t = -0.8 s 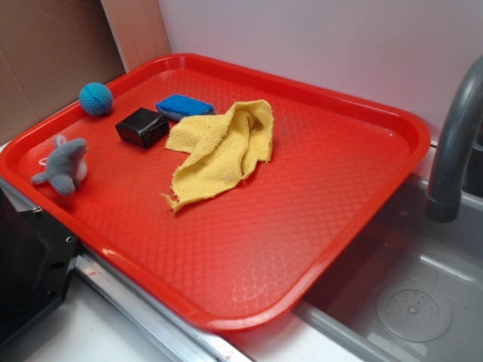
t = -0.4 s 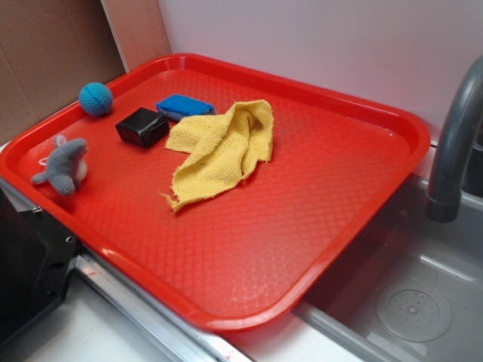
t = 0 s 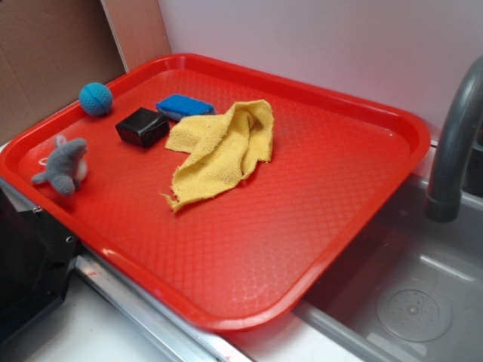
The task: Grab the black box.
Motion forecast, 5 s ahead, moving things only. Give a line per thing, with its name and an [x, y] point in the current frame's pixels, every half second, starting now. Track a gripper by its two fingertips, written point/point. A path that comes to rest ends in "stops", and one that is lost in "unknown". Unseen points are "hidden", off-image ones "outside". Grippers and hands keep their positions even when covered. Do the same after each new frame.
black box: [142, 127] [142, 127] [142, 127] [142, 127] [142, 127] [144, 126] [147, 126] [149, 126] [150, 125] [143, 96] [132, 48]
robot's right gripper: outside [36, 42]/[103, 17] [84, 81]/[136, 50] [107, 102]/[151, 73] [117, 127]/[157, 99] [123, 140]/[164, 113] [127, 142]/[167, 115] [130, 145]/[169, 118] [133, 142]/[168, 121] [124, 135]/[166, 117] [106, 54]/[161, 44]

